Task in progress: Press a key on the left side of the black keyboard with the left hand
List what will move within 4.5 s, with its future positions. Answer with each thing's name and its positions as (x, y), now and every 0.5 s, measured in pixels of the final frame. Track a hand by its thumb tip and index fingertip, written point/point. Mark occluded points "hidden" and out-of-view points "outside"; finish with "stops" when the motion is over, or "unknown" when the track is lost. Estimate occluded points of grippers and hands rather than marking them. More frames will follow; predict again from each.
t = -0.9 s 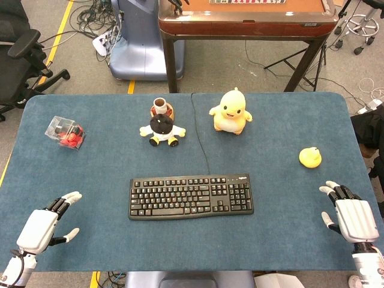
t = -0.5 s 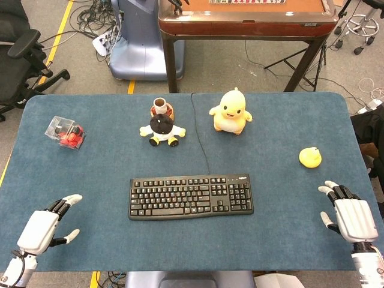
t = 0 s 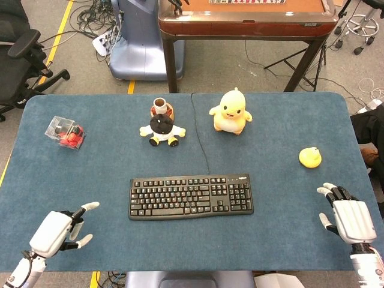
left white robot hand: (92, 236)/(98, 203) (112, 231)/(126, 206) (127, 225)/(144, 208) (134, 219)/(150, 204) (139, 213)/(153, 199) (143, 209)/(155, 196) (143, 207)/(155, 194) (142, 209)/(154, 196) (140, 206)/(153, 192) (119, 209)/(133, 194)

